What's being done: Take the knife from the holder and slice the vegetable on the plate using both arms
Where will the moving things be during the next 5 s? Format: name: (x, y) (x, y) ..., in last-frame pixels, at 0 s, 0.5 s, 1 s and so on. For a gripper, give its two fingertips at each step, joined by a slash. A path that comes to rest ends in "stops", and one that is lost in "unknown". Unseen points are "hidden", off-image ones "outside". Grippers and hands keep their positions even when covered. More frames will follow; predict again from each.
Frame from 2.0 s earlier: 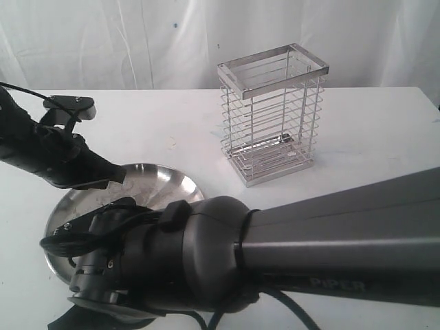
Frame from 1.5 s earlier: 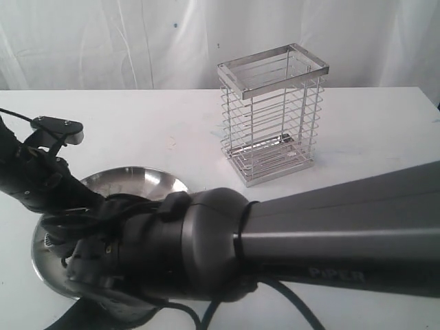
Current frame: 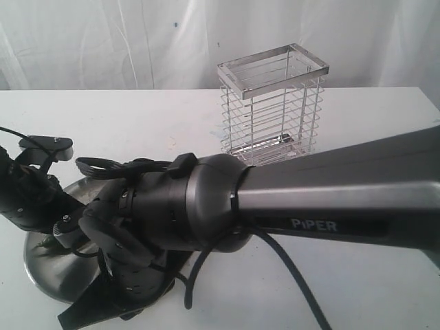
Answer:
round steel plate: (105, 236) (102, 234) (99, 233) (98, 234) (97, 234) (97, 234) (97, 234) (97, 234) (92, 234) (81, 233) (76, 233)
green cucumber: (69, 234) hidden hidden (62, 230) (60, 232) (60, 232) (60, 232) (60, 232) (54, 233) (40, 234) (31, 234)
robot's left gripper: (77, 228)/(79, 228) (74, 236)/(77, 236) (74, 218)/(76, 218) (70, 225)/(73, 225) (71, 225)/(73, 225) (71, 225)/(73, 225) (71, 225)/(73, 225) (71, 225)/(73, 225) (71, 226)/(73, 226) (70, 227)/(73, 227) (48, 179)/(50, 179)
robot's right gripper: (131, 308)/(145, 297) (131, 314)/(145, 303) (138, 327)/(153, 316) (137, 329)/(152, 317) (126, 323)/(141, 311) (124, 304)/(138, 294) (127, 298)/(141, 287) (141, 327)/(155, 314) outside/(161, 323) (132, 309)/(144, 296) (132, 299)/(143, 285)

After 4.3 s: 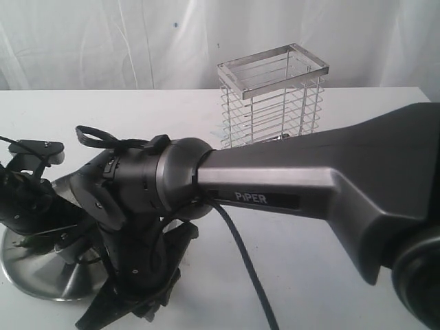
round steel plate: (84, 234) (77, 232) (75, 233) (74, 234) (73, 234) (73, 234) (71, 235) (65, 237) stops
green cucumber: (45, 234) (33, 232) (28, 236) (24, 238) (20, 234) (17, 232) (16, 234) (15, 239) (16, 240) stops
robot's left gripper: (71, 227)/(73, 227) (70, 213)/(73, 213) (28, 211)/(30, 211) (29, 231)/(31, 230) (17, 225)/(20, 225) (19, 221)/(21, 221) (19, 221)/(21, 221) (24, 221)/(27, 220) (10, 217)/(12, 215) (3, 215)/(6, 214) (3, 211)/(5, 210)
robot's right gripper: (143, 322)/(156, 308) (132, 299)/(144, 286) (131, 298)/(143, 284) (130, 297)/(141, 283) (128, 295)/(139, 282) (121, 290)/(133, 276) (102, 275)/(113, 262) (96, 279)/(108, 267) (98, 280)/(109, 268) (106, 286)/(117, 273) (115, 281)/(127, 268)

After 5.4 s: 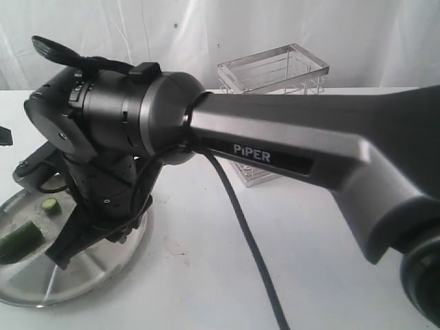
robot's right gripper: (117, 240)/(129, 227) (133, 243)/(143, 231) (133, 250)/(144, 239) (122, 249)/(143, 230) (108, 159)/(109, 159) (161, 172)/(161, 172) (137, 143)/(137, 143) (208, 122)/(208, 122) (220, 101)/(220, 101) (221, 104)/(221, 104) (229, 84)/(229, 84)

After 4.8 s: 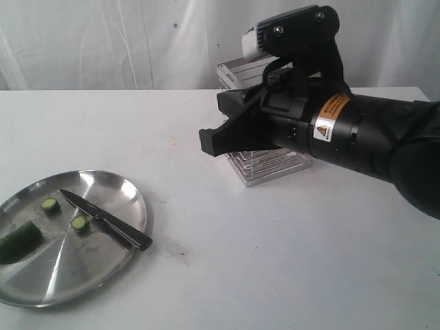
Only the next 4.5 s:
robot's right gripper: (222, 104)/(222, 104) (293, 32)/(293, 32) outside outside outside stops

